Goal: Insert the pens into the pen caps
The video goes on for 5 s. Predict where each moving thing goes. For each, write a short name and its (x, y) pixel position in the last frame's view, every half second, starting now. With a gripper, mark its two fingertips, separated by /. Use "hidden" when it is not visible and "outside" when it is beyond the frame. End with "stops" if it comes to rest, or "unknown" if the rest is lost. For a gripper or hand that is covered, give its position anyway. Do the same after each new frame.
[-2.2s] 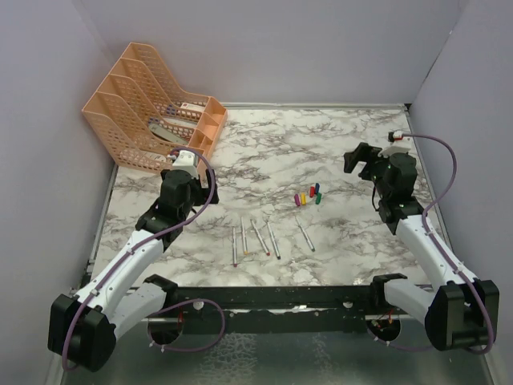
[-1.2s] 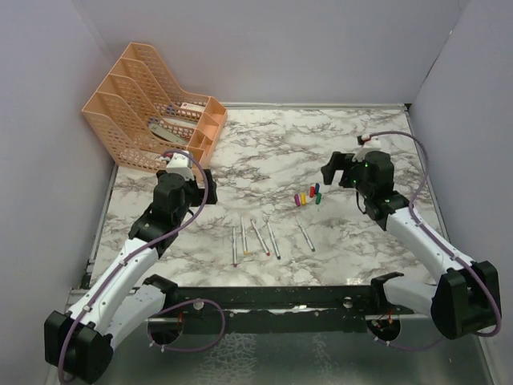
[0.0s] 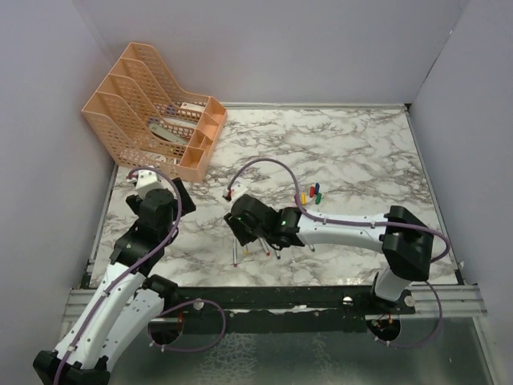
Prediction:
white pen with purple end: (235, 246) (235, 246) (235, 246) (235, 246) (235, 246) (235, 246) (234, 246) (248, 220) (271, 187) (279, 179) (269, 180)
robot's left gripper: (157, 204)/(186, 193) (147, 209)/(176, 195) (144, 211)/(173, 197) (145, 212)/(174, 198) (145, 212)/(174, 197) (145, 212)/(173, 198) (143, 212)/(172, 197) (153, 203)/(183, 193) (203, 185)/(229, 188) (249, 182)/(265, 199) (257, 185)/(268, 200)
robot's right gripper: (236, 232)/(246, 223) (225, 240)/(233, 234) (231, 246)/(239, 240) (231, 247)/(239, 241) (230, 246)/(238, 240) (231, 245)/(237, 241) (231, 246)/(232, 245) (236, 215)/(237, 214) (275, 183)/(276, 183) (280, 174)/(281, 173) (266, 178)/(267, 178)

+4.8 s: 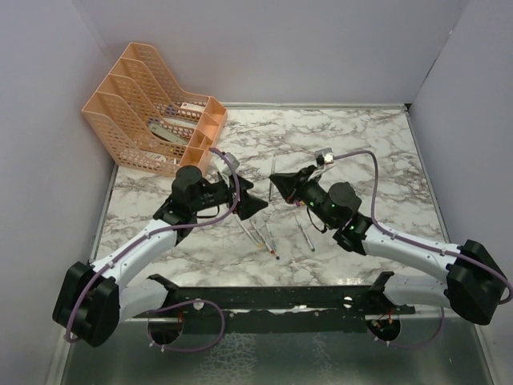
white pen with purple end: (272, 178) (263, 183) (260, 184) (255, 185) (248, 187) (246, 191) (245, 193) (247, 196) stops
robot's left gripper: (255, 185)/(268, 203) (260, 183)/(269, 195) (265, 190)/(267, 192) (258, 190)/(260, 192) (252, 195)/(254, 196) (249, 198)/(251, 199) (250, 200)/(252, 201) (252, 203)/(254, 204) stops
robot's right gripper: (271, 175)/(272, 175) (260, 182)/(261, 181) (258, 181)/(259, 181) (258, 179)/(265, 173) (286, 166)/(295, 165) (285, 192)/(291, 191) (289, 198)/(299, 197) (289, 198)/(298, 197) (290, 197)/(300, 196) (292, 198)/(300, 197) (292, 199)/(294, 199)

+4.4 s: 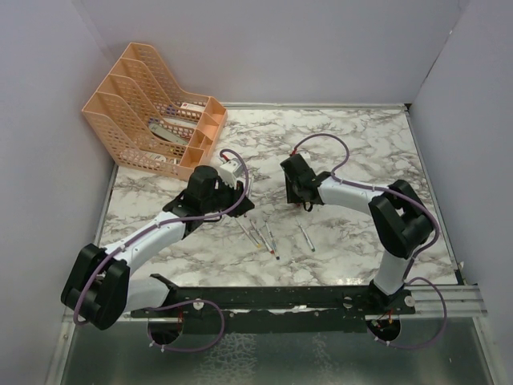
white pen with purple end: (248, 197) (250, 195) (252, 193) (255, 191) (265, 186) (270, 180) (271, 180) (271, 180) (271, 180) (270, 179) (267, 177)
purple pen cap: hidden hidden hidden hidden (287, 141) (280, 137) (275, 144) (274, 146) (274, 148) (272, 153) (267, 156)
robot's left gripper: (252, 204)/(254, 205) (253, 204)/(255, 204) (253, 202)/(255, 203) (260, 198)/(262, 200) (272, 191)/(273, 193) (277, 190)/(278, 191) (277, 190)/(278, 191) (277, 190)/(278, 191) (277, 190)/(278, 191) (277, 189)/(277, 190) (274, 183)/(275, 184)
robot's right gripper: (292, 197)/(301, 196) (292, 199)/(296, 198) (291, 199)/(293, 199) (289, 156)/(290, 156) (287, 139)/(288, 138) (279, 135)/(280, 134) (276, 141)/(277, 141) (275, 143)/(276, 142) (274, 145)/(275, 144) (273, 149)/(273, 148) (268, 155)/(269, 154)

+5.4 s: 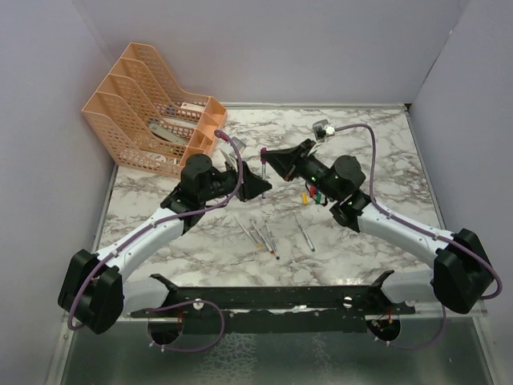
white pen with purple end: (264, 175) (256, 171) (247, 168) (245, 174) (245, 182) (247, 185) (252, 187) stops
purple pen cap: (263, 156) (255, 152) (247, 149) hidden hidden hidden hidden (251, 173) stops
robot's left gripper: (269, 181)/(270, 182) (264, 182)/(265, 183) (251, 169)/(253, 170) (248, 179)/(250, 180) (246, 192)/(248, 192) (245, 193)/(251, 193) (242, 192)/(254, 192) (223, 170)/(237, 170) (197, 188)/(211, 185) stops
robot's right gripper: (263, 155)/(264, 155) (259, 159)/(260, 158) (251, 171)/(255, 168) (272, 155)/(277, 153) (277, 158)/(283, 156) (278, 160)/(283, 158) (279, 161)/(285, 160) (272, 186)/(277, 183) (248, 212)/(253, 208) (239, 225)/(242, 220) (240, 231)/(245, 225)

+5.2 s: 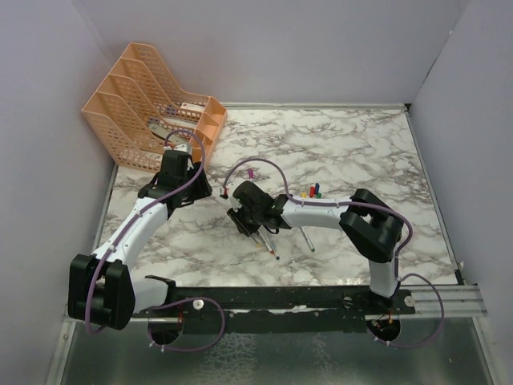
white pen with yellow end: (248, 233) (248, 228) (251, 209) (272, 186) (270, 179) (267, 172) (265, 172) (262, 174) (259, 183) (264, 189) (267, 192)
robot's left gripper: (197, 192)/(211, 189) (199, 193)/(212, 189) (205, 189)/(218, 187) (238, 182)/(246, 184) (266, 177)/(271, 184) (272, 180)/(277, 187) (275, 181)/(275, 182) (270, 182)/(271, 183) (261, 193)/(262, 193) (270, 204)/(271, 205) (273, 205)/(274, 205)
robot's right gripper: (239, 231)/(243, 226) (235, 229)/(236, 229) (240, 198)/(241, 198) (273, 177)/(274, 176) (277, 164)/(278, 164) (267, 162)/(268, 162) (265, 163)/(266, 163) (278, 162)/(281, 161) (324, 158)/(329, 159) (305, 191)/(308, 191) (302, 196)/(307, 195)

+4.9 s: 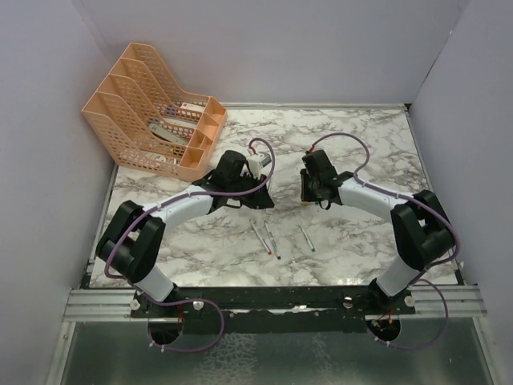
white pen with yellow end: (267, 192) (267, 193) (267, 193) (268, 193) (269, 192) (272, 192) (277, 191) (282, 189) (284, 187) stops
yellow pen cap: (305, 198) (305, 198) (305, 198) (305, 198) (305, 198) hidden hidden (288, 155) (287, 155) (287, 156) (285, 161)
robot's left gripper: (272, 204)/(274, 205) (273, 205)/(274, 206) (273, 205)/(274, 206) (273, 205)/(275, 206) (273, 205)/(275, 206) (274, 205)/(276, 206) (283, 205)/(284, 206) (288, 200)/(289, 201) (290, 198)/(291, 199) stops
robot's right gripper: (303, 196)/(308, 196) (300, 194)/(305, 193) (303, 196)/(308, 195) (304, 197)/(307, 197) (302, 197)/(305, 197) (297, 179)/(299, 179) (293, 151)/(295, 151) (287, 156)/(289, 156) (287, 153)/(288, 153) (286, 155)/(288, 155) (284, 160)/(285, 160)

